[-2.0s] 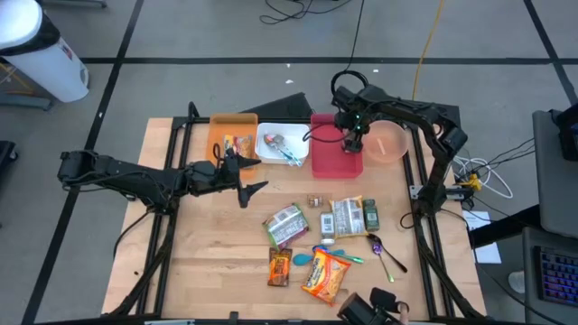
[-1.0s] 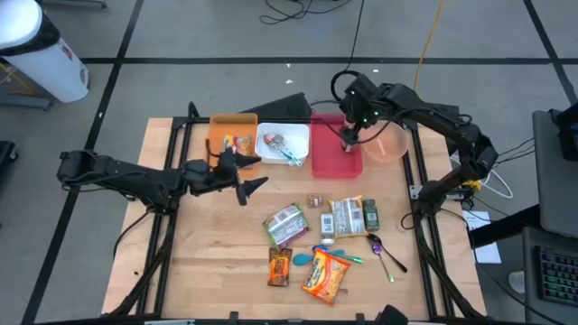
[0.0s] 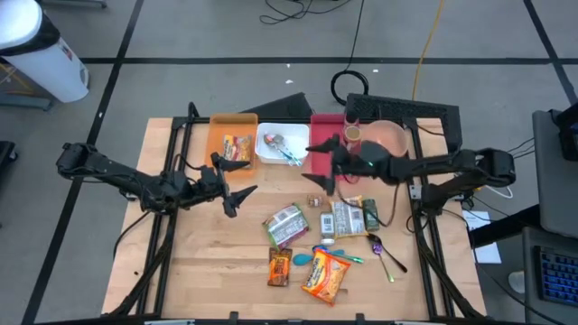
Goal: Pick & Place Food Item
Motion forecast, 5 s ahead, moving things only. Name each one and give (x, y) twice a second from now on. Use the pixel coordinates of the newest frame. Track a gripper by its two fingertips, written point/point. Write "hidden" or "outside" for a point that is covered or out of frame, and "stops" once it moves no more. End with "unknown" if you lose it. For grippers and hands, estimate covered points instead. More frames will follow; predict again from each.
robot's left gripper: (251, 163)/(258, 187) (251, 161)/(259, 184) (251, 160)/(259, 184) (251, 160)/(259, 184) (251, 161)/(259, 185) (252, 163)/(260, 186) (253, 166)/(261, 188) (258, 179)/(264, 200) (266, 189)/(273, 207) (258, 206)/(267, 219) (260, 215)/(269, 227)
robot's right gripper: (302, 172)/(306, 149) (320, 177)/(322, 152) (318, 179)/(321, 154) (318, 179)/(321, 154) (318, 180)/(321, 154) (316, 182)/(319, 157) (316, 182)/(319, 157) (316, 182)/(319, 157) (317, 192)/(316, 167) (316, 205)/(315, 179) (316, 207)/(315, 181)

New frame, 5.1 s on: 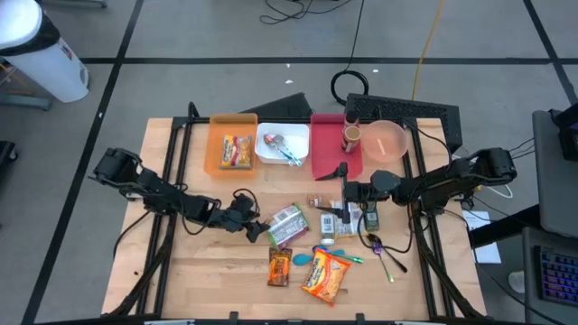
green and purple snack pouch: (285, 226) (285, 226) (285, 226) (285, 226) (288, 227) (290, 223) (291, 216) (292, 210) (294, 204) (295, 200) (296, 198)
robot's left gripper: (260, 216)/(270, 227) (259, 216)/(270, 227) (262, 220)/(271, 229) (265, 224)/(268, 228) (271, 224)/(271, 225) (276, 221)/(276, 221) (276, 213)/(276, 213) (275, 214)/(275, 214) (275, 205)/(275, 205) (281, 201)/(281, 201) (282, 195)/(282, 195)

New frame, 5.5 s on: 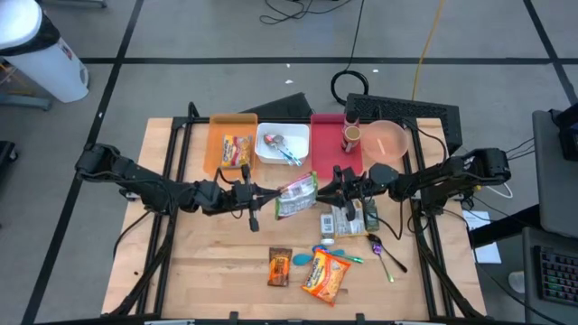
green and purple snack pouch: (296, 196) (296, 195) (298, 195) (303, 194) (307, 193) stops
robot's left gripper: (282, 193)/(282, 193) (282, 192)/(282, 193) (281, 184)/(283, 195) (284, 183)/(286, 201) (280, 187)/(284, 201) (282, 179)/(289, 187) (286, 180)/(293, 186) (290, 177)/(297, 183) (288, 175)/(296, 181) (291, 179)/(299, 184) (299, 183)/(300, 183)

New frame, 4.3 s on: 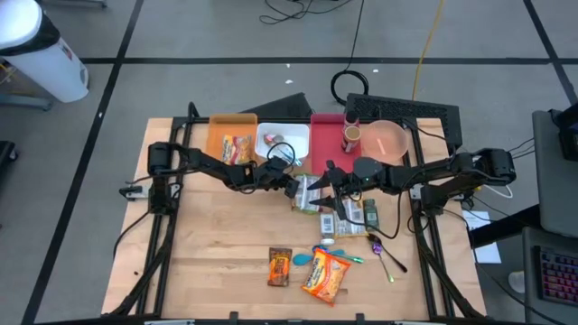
green and purple snack pouch: (307, 193) (310, 195) (312, 197) (301, 205) (298, 203) stops
robot's left gripper: (290, 178)/(298, 183) (295, 180)/(299, 183) (303, 187)/(303, 187) (297, 197)/(297, 197) (295, 196)/(295, 196) (299, 198)/(299, 198) (299, 197)/(299, 197) (301, 189)/(301, 193) (300, 173)/(301, 188) (307, 177)/(309, 190) (306, 185)/(307, 198)

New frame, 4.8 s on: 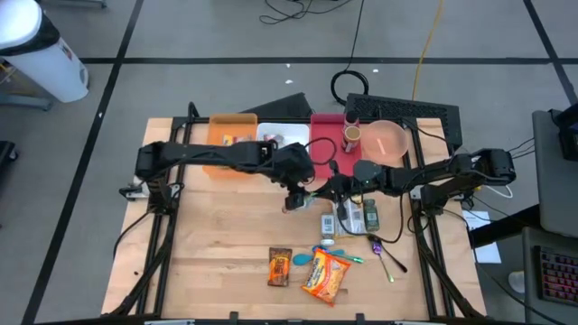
green and purple snack pouch: (299, 201) (298, 199) (297, 196) (297, 193) (295, 190) (293, 188) (269, 174) (246, 161) (236, 155) stops
robot's left gripper: (307, 182)/(308, 194) (308, 189)/(309, 202) (304, 185)/(305, 197) (307, 188)/(307, 189) (307, 189)/(307, 189) (302, 186)/(302, 186) (285, 174)/(285, 174) (251, 148)/(251, 148) (245, 144)/(245, 144) (245, 147)/(245, 147) (238, 143)/(238, 143)

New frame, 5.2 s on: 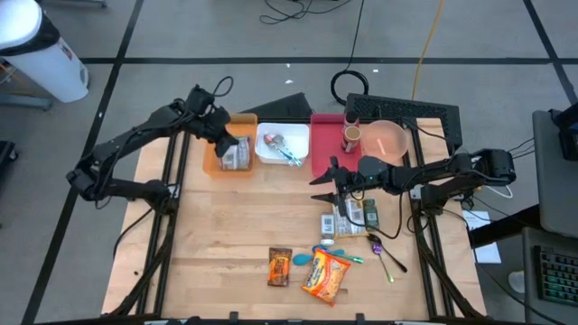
robot's left gripper: (238, 143)/(238, 143) (237, 144)/(237, 144) (236, 137)/(237, 139) (232, 128)/(237, 133) (242, 122)/(246, 127) (238, 134)/(242, 141) (232, 144)/(237, 151) (234, 144)/(239, 151) (231, 138)/(236, 145) (224, 123)/(230, 131) (210, 134)/(215, 144)

